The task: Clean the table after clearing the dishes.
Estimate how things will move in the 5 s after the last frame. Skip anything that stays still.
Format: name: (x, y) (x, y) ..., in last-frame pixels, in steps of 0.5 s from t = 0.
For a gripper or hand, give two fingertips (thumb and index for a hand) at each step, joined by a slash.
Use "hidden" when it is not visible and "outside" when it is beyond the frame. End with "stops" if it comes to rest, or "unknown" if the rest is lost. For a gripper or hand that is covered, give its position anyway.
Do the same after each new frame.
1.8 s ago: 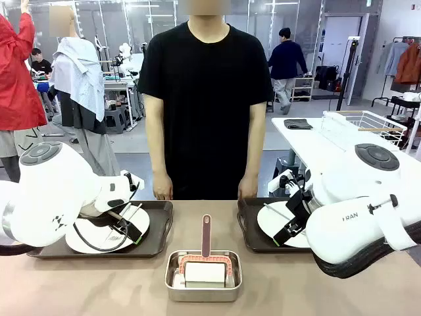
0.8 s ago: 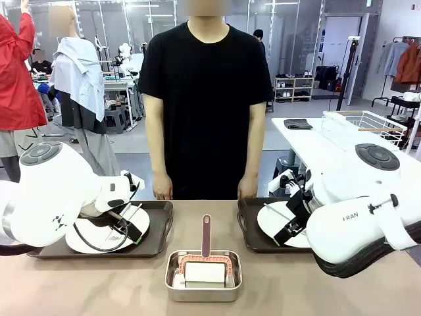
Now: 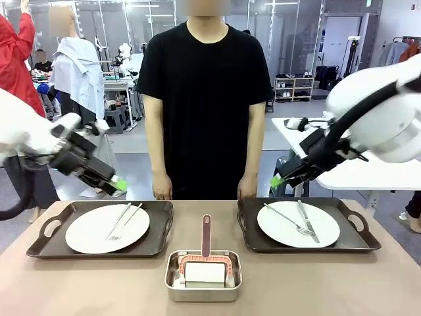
dark brown tray: (306, 225) (306, 225) (306, 225) (306, 225) (306, 225) (305, 224) (304, 223) (303, 222) (299, 194) (295, 163) (299, 147)
white plate: (298, 224) (298, 224) (298, 224) (298, 224) (298, 224) (298, 224) (297, 222) (296, 221) (296, 192) (295, 161) (297, 146)
silver fork: (289, 220) (289, 220) (289, 220) (289, 220) (289, 220) (289, 219) (288, 218) (287, 217) (287, 191) (288, 161) (291, 147)
silver knife: (309, 221) (309, 221) (309, 221) (309, 221) (309, 221) (308, 220) (307, 219) (305, 218) (300, 188) (295, 156) (292, 143)
hand on the left: (171, 198)/(167, 203) (171, 198)/(167, 203) (171, 198)/(166, 203) (169, 198)/(165, 204) (171, 199)/(167, 205) (187, 200)/(183, 207) (210, 202)/(206, 208) (234, 204)/(230, 210) (250, 190)/(245, 196) (266, 172)/(260, 177) (285, 155)/(280, 160)
hand on the right: (239, 197)/(244, 202) (239, 197)/(244, 202) (239, 196)/(243, 202) (236, 195)/(240, 200) (231, 190)/(234, 195) (250, 190)/(254, 194) (287, 194)/(294, 197) (324, 199)/(333, 200) (307, 172)/(314, 171) (281, 142)/(286, 139) (272, 133)/(277, 130)
robot's left gripper: (123, 188)/(114, 191) (39, 176)/(47, 191) outside outside outside stops
robot's right gripper: (291, 185)/(274, 182) (339, 182)/(340, 159) (408, 191)/(412, 164) outside outside outside outside outside outside outside (383, 181)/(381, 157)

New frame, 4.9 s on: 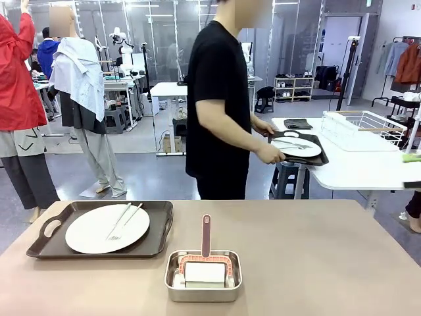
dark brown tray: (298, 147) (302, 144) (307, 141) (311, 138) stops
white plate: (296, 147) (300, 143) (305, 140) (309, 137) (310, 138) (311, 138) (311, 138) hidden hidden hidden hidden
silver fork: (291, 147) hidden hidden hidden hidden hidden (307, 138) hidden hidden hidden hidden
silver knife: (292, 143) hidden hidden hidden hidden hidden (307, 136) hidden hidden hidden hidden
dark grey cloth: (298, 124) (298, 124) (298, 124) (298, 124) (298, 124) hidden hidden hidden hidden (314, 100) hidden
hand on the left: (284, 156)/(278, 161) (291, 151)/(286, 156) (297, 145)/(293, 150) (303, 141)/(299, 145) (305, 140)/(301, 145) (310, 137)/(305, 142) (312, 131)/(309, 136) (304, 112)/(305, 115) (301, 100)/(304, 103) (307, 98)/(308, 103) (320, 97)/(321, 102)
robot's right gripper: (402, 185)/(401, 159) (309, 184)/(301, 169) (263, 202)/(251, 196) (261, 203)/(249, 199) (257, 202)/(246, 199) (229, 199)/(223, 201) (215, 206)/(212, 209) (208, 219)/(206, 220) (208, 229)/(206, 229) (207, 235)/(206, 235) (207, 237)/(207, 238)

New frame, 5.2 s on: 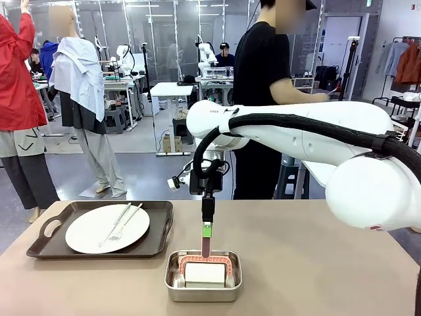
pink lint roller: (206, 258) (204, 243) (202, 228) (200, 213) (231, 217) (257, 221) (257, 221) (259, 226) (261, 230) (270, 234) (301, 235)
silver knife: hidden hidden hidden (307, 136) hidden hidden hidden (335, 105) (337, 111) (339, 113) hidden
hand on the left: (327, 96)/(328, 101) (319, 110)/(319, 114) (312, 123)/(310, 127) (305, 136)/(301, 140) (304, 120)/(301, 125) (302, 107)/(299, 113) (304, 104)/(301, 110) (331, 99)/(329, 104) (340, 101)/(337, 107) (341, 98)/(338, 105) (316, 140)/(312, 145)
robot's right gripper: (207, 238)/(207, 238) (207, 236)/(207, 236) (206, 222)/(205, 222) (206, 187)/(204, 188) (251, 184)/(247, 183) (271, 208)/(266, 206) (272, 206)/(267, 204) (277, 215)/(273, 212) (276, 222)/(272, 218) (288, 225)/(284, 220) (322, 226)/(318, 221)

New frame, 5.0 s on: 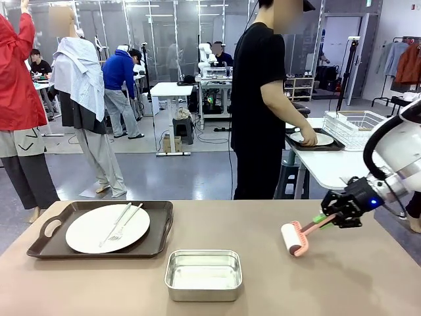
pink lint roller: (301, 235) (333, 234) (362, 234) (371, 223) (368, 206) (367, 199) (367, 199) (365, 198) (305, 186) (247, 203) (229, 221)
white plate: (311, 138) (308, 132) (310, 121) (311, 122) (311, 122) (310, 121) (319, 118) (357, 102) (370, 112) (373, 117) (375, 118)
dark grey cloth: (298, 111) (302, 114) (298, 118) (301, 117) (305, 112) (309, 118) (300, 120) (300, 112) hidden hidden hidden
hand on the left: (316, 140)/(312, 145) (314, 133)/(311, 138) (312, 117)/(306, 124) (308, 118)/(302, 124) (306, 118)/(301, 123) (312, 115)/(304, 121) (323, 113)/(316, 119) (362, 91)/(358, 100) outside (383, 98)/(381, 103) outside
robot's right gripper: (322, 226)/(318, 221) (354, 222)/(348, 219) (378, 217)/(372, 215) (382, 206)/(375, 205) (380, 180)/(373, 180) (381, 181)/(374, 181) (381, 181)/(374, 181) (381, 181)/(374, 181) (318, 166)/(312, 167) (251, 182)/(248, 186) (229, 208)/(227, 214)

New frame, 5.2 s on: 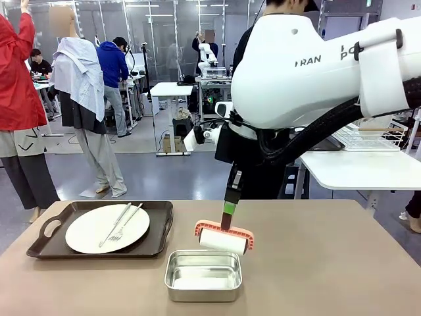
pink lint roller: (225, 228) (216, 234) (201, 250) (203, 255) (205, 259) stops
hand on the left: outside outside (257, 156)/(264, 159) outside outside outside (171, 170)/(165, 176) (172, 175)/(167, 181) (159, 182)/(155, 188) (140, 188)/(136, 194) (121, 194)/(118, 199)
hand on the right: outside outside outside outside outside outside (256, 164)/(259, 171) (247, 179)/(249, 186) (238, 191)/(241, 197) (229, 194)/(233, 200) (221, 197)/(226, 203)
robot's right gripper: (230, 207)/(228, 213) (217, 213)/(216, 218) (201, 229)/(201, 234) (204, 235)/(204, 239) (205, 239)/(205, 244) (206, 234)/(206, 247) (207, 217)/(207, 233) (209, 213)/(208, 231) (208, 213)/(208, 231) (208, 213)/(208, 231) (228, 189)/(222, 190)

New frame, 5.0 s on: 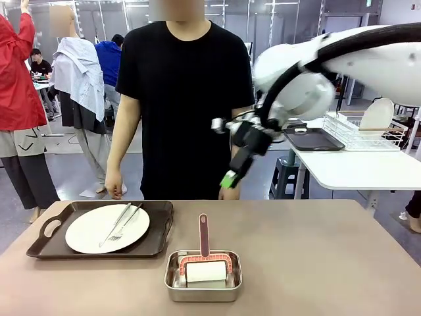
dark brown tray: (104, 230) (104, 230) (104, 230) (107, 228) (130, 217) (193, 187) (255, 157) (306, 132) (311, 128) (312, 133) (313, 138)
white plate: (107, 228) (107, 228) (107, 228) (110, 227) (133, 216) (194, 186) (254, 155) (304, 130) (307, 126) (310, 132) (312, 137)
silver fork: (125, 223) (125, 223) (125, 223) (127, 222) (148, 211) (201, 182) (253, 154) (297, 130) (303, 126) (305, 132) (307, 137)
silver knife: (115, 224) (115, 224) (115, 224) (118, 223) (139, 213) (196, 182) (252, 152) (298, 127) (303, 123) (306, 129) (308, 134)
hand on the left: (121, 194)/(118, 199) (85, 194)/(80, 202) (64, 203)/(59, 210) (71, 208)/(62, 210) (96, 199)/(86, 202) (170, 179)/(161, 184) (244, 159)/(237, 166) (305, 142)/(298, 150) (313, 137)/(307, 145) (312, 141)/(306, 148) (310, 145)/(305, 150)
hand on the right: (221, 197)/(226, 203) (190, 196)/(195, 203) (172, 203)/(181, 212) (171, 206)/(177, 212) (185, 196)/(189, 203) (217, 170)/(221, 173) (248, 143)/(253, 144) (274, 122)/(278, 120) outside outside outside
robot's left gripper: outside outside outside outside outside outside outside (32, 161)/(38, 172) (118, 195)/(120, 195) (138, 209)/(142, 204) (138, 209)/(141, 204)
robot's right gripper: (228, 189)/(222, 190) (315, 187)/(314, 165) outside outside stops

